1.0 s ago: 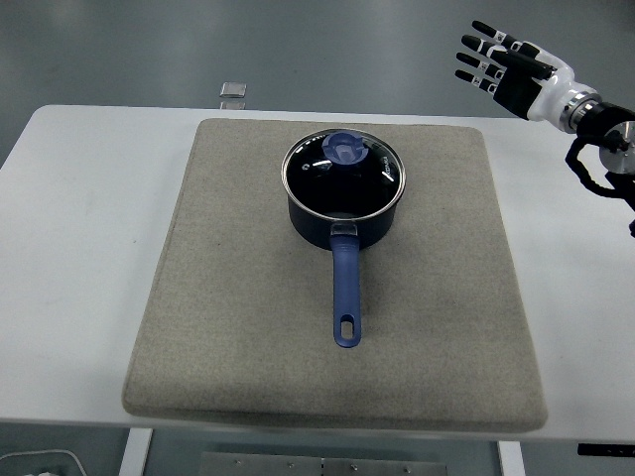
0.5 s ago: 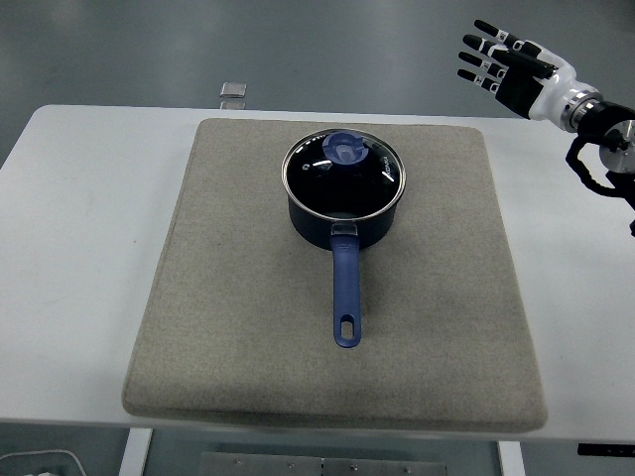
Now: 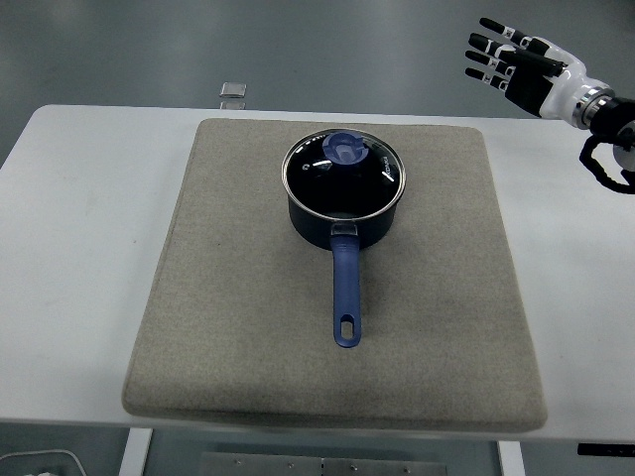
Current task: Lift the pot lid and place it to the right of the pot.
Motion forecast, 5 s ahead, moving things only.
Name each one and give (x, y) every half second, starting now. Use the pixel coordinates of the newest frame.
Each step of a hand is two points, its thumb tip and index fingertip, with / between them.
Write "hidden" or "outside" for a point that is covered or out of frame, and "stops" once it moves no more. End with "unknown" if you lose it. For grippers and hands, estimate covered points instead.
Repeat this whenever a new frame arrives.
glass lid with blue knob: (343, 174) (343, 174) (343, 174) (343, 174) (343, 174) (343, 174) (343, 174) (343, 174) (343, 174) (344, 173) (357, 152)
black and white robot hand: (470, 39)/(481, 21) (472, 43)/(483, 18) (436, 63)/(445, 25) (403, 90)/(401, 40) (378, 124)/(359, 68) (368, 145)/(332, 94) (365, 166)/(319, 124) (361, 170)/(318, 131) (362, 171)/(324, 135) (364, 168)/(327, 134) (380, 145)/(343, 110)

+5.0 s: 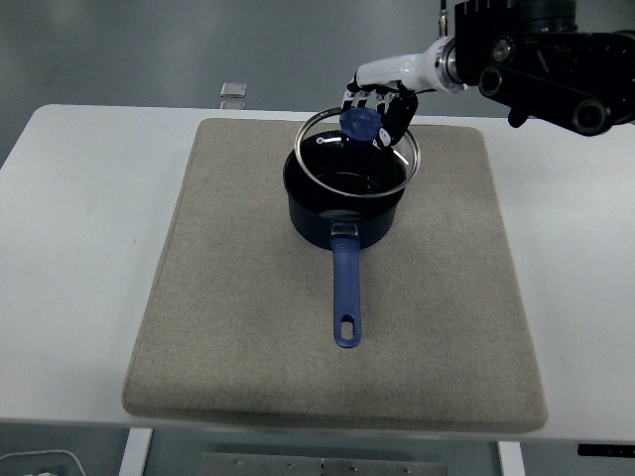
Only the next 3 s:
glass lid with blue knob: (357, 152) (437, 125) (472, 163) (460, 181) (450, 188) stops
black and white robot hand: (380, 145)/(343, 110) (455, 121)/(430, 82) (487, 159)/(465, 125) (473, 176)/(453, 140) (442, 169)/(424, 126) (407, 132)/(399, 85) (399, 105)/(400, 61)

